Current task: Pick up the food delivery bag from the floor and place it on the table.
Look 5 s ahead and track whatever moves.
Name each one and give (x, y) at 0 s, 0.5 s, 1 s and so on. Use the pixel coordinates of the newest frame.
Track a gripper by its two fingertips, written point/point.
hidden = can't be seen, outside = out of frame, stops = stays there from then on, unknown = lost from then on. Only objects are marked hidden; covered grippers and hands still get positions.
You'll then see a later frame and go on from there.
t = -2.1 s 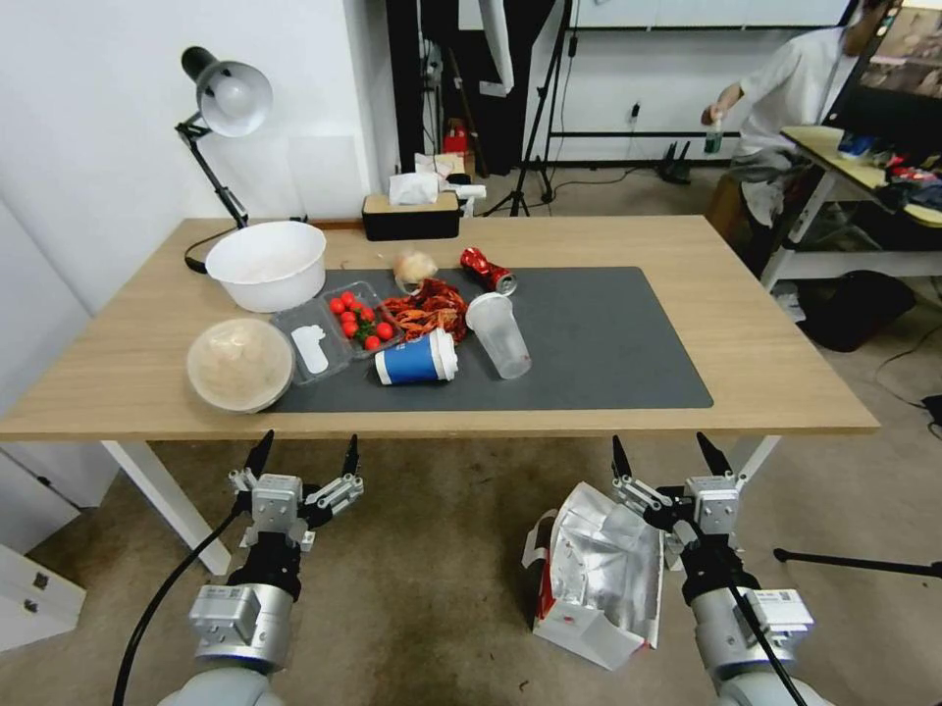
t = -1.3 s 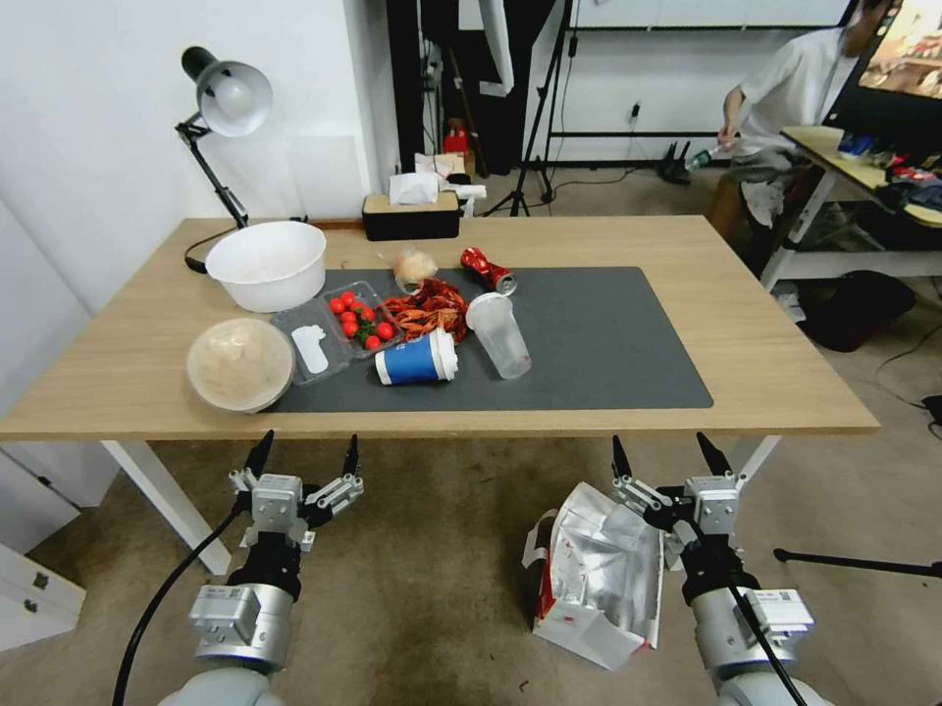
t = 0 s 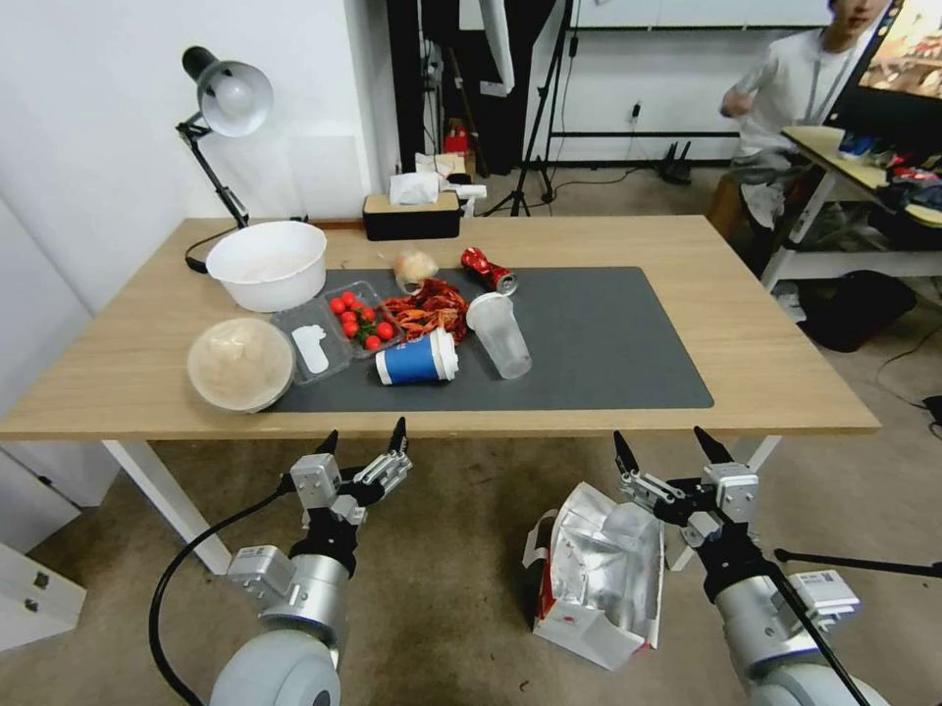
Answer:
white and red delivery bag: (598, 578) (600, 575) (603, 572) (605, 568) (607, 565) (610, 561) (612, 557) (614, 554) (617, 549) (620, 545) (623, 540)
robot's left gripper: (340, 432)/(404, 419) (330, 433)/(396, 420) (317, 437)/(385, 426) (311, 441)/(381, 431) (307, 442)/(377, 431) stops
robot's right gripper: (696, 429)/(618, 434) (693, 429)/(616, 434) (688, 428)/(612, 434) (683, 430)/(608, 436) stops

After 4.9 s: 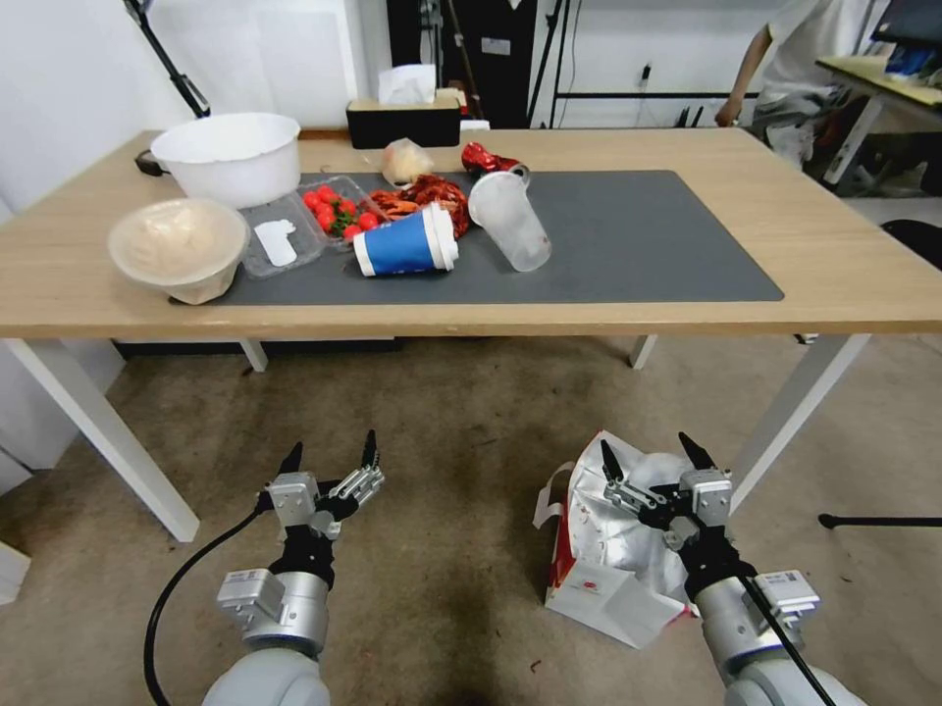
white and red delivery bag: (623, 541) (625, 537) (628, 532) (632, 527) (636, 522) (640, 517) (645, 512) (648, 508) stops
robot's right gripper: (680, 435)/(605, 442) (680, 436)/(605, 443) (678, 437)/(603, 445) (679, 437)/(604, 446) (680, 437)/(605, 446) (679, 439)/(605, 448) (680, 441)/(606, 449) (682, 440)/(608, 448) (681, 444)/(607, 452) (707, 428)/(631, 436) (820, 412)/(737, 415)

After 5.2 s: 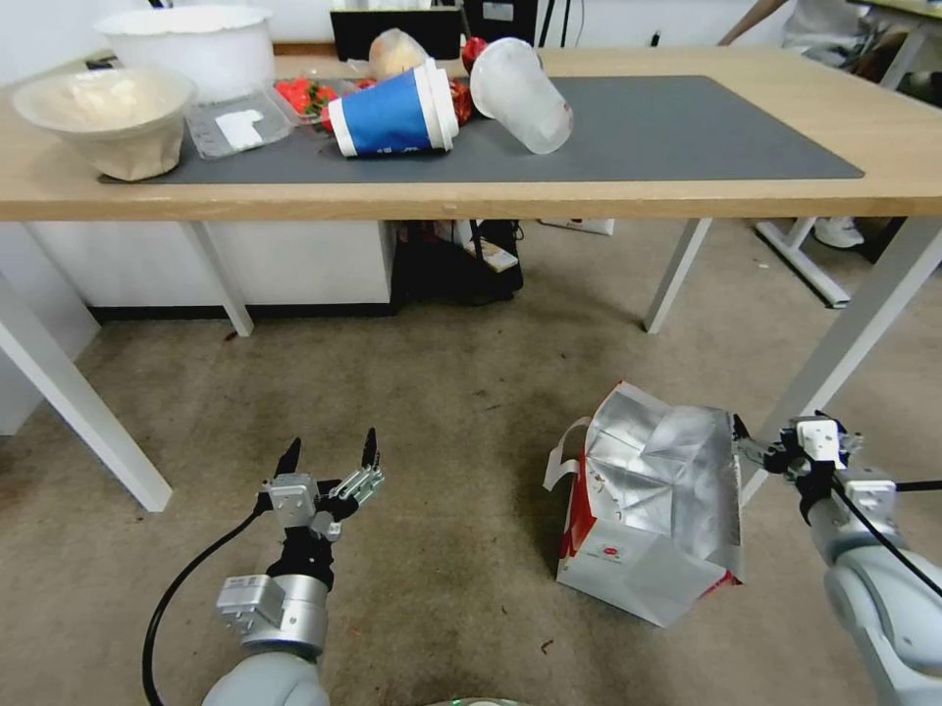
white and red delivery bag: (651, 505) (651, 505) (651, 505) (651, 505) (651, 501) (646, 497) (628, 502) (612, 530) (608, 556) (603, 572) (596, 586)
robot's left gripper: (302, 439)/(374, 429) (294, 444)/(364, 432) (287, 444)/(359, 431) (279, 445)/(352, 429) (278, 446)/(350, 429) (282, 443)/(354, 427) (276, 436)/(348, 418) (273, 434)/(345, 417) (270, 434)/(341, 415) stops
robot's right gripper: (814, 413)/(736, 416) (769, 417)/(704, 424) (756, 423)/(694, 430) (730, 437)/(699, 440) (708, 439)/(707, 439) (675, 403)/(674, 403) (631, 384)/(630, 385) (622, 407)/(622, 408) (620, 429)/(620, 429) (613, 442)/(613, 443) (606, 460)/(606, 460)

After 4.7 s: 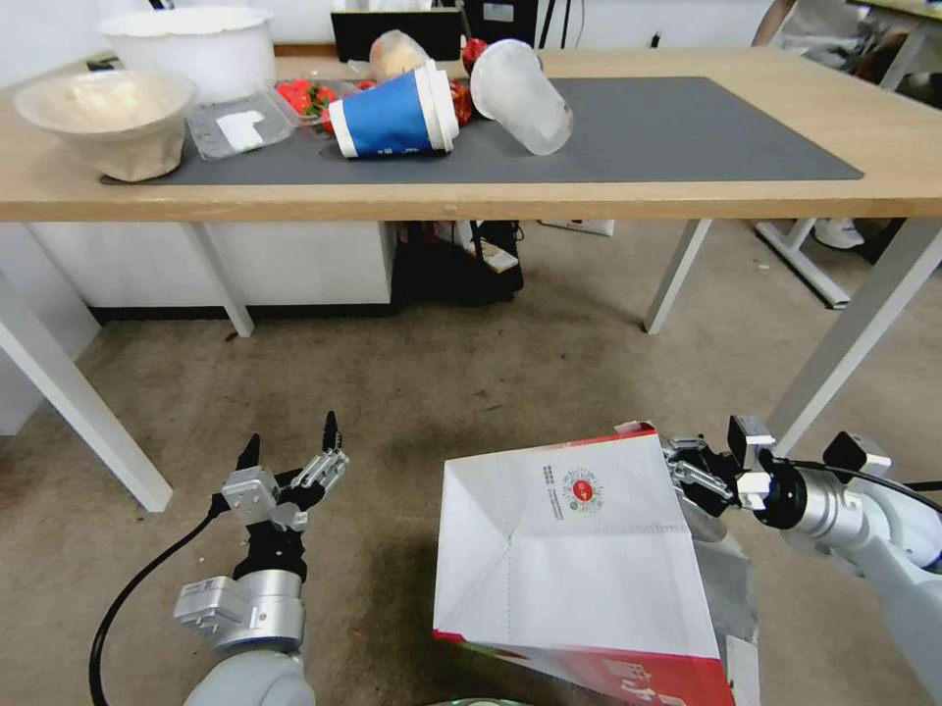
white and red delivery bag: (601, 578) (593, 592) (587, 597) (589, 597) (590, 596) (592, 596) (593, 597) stops
robot's right gripper: (612, 449)/(612, 449) (604, 467)/(604, 467) (602, 470)/(602, 471) (603, 471)/(603, 471) (603, 469)/(603, 469) (605, 469)/(605, 469) (606, 471)/(606, 471) stops

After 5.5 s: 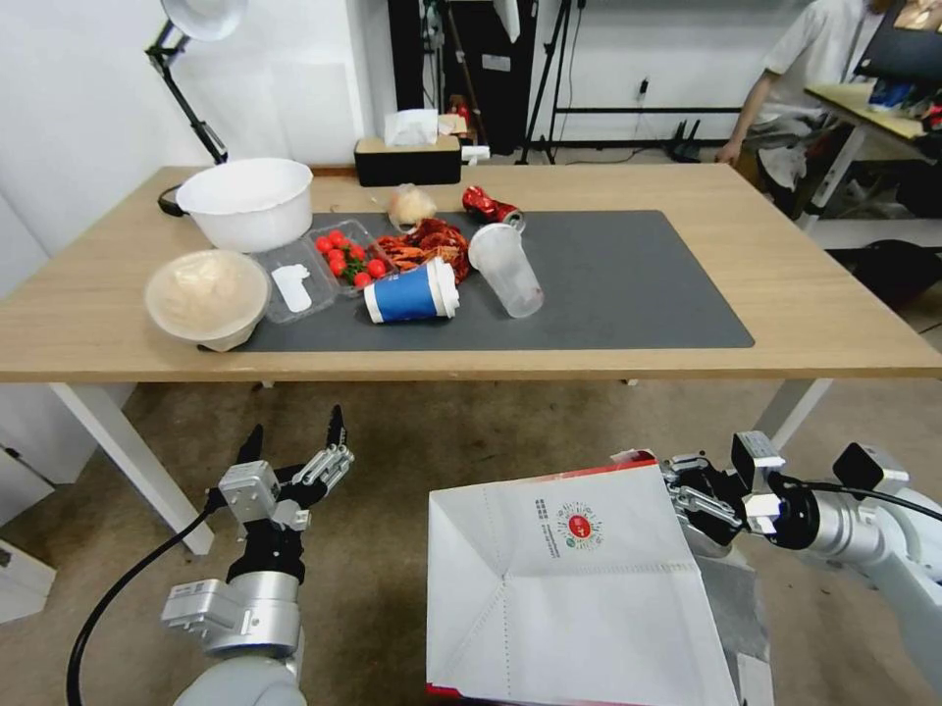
white and red delivery bag: (598, 604) (598, 604) (597, 603) (596, 603) (597, 604) (598, 604) (598, 604) (592, 603) (617, 514) (649, 412) (699, 285)
robot's right gripper: (608, 477)/(608, 477) (607, 476)/(607, 476) (607, 475)/(607, 476) (607, 475)/(607, 475) (607, 475)/(607, 475) (607, 476)/(607, 477) (607, 476)/(607, 476) (605, 475)/(605, 475) (621, 432)/(621, 433) (747, 220)/(747, 220) (805, 164)/(805, 164)

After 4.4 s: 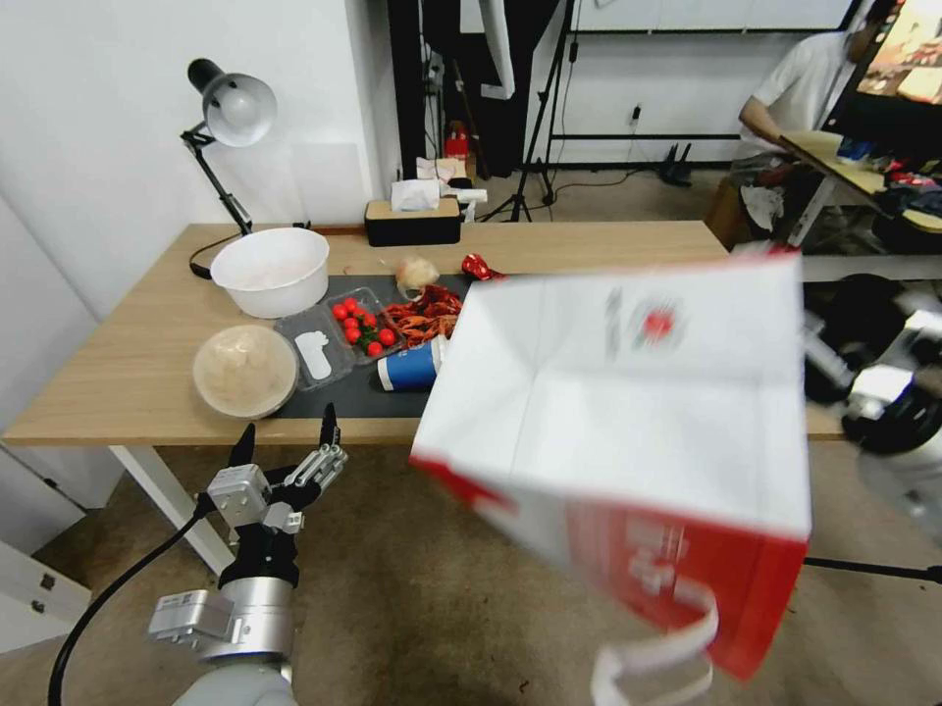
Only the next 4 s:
white and red delivery bag: (637, 443) (696, 287) (708, 277) (706, 267) (704, 258) (695, 258) (687, 261) stops
robot's left gripper: (256, 424)/(332, 405) (258, 427)/(334, 408) (265, 432)/(339, 414) (264, 436)/(339, 418) (263, 434)/(339, 416) (259, 433)/(336, 413) (263, 427)/(340, 411) (268, 428)/(344, 418) (284, 455)/(357, 449)
robot's right gripper: (709, 288)/(709, 288) (807, 154)/(807, 154) (796, 194)/(796, 194) (785, 196)/(782, 192) (826, 184)/(790, 166) (831, 195)/(778, 177) (822, 208)/(755, 208) (779, 283)/(706, 297) (717, 412)/(649, 420)

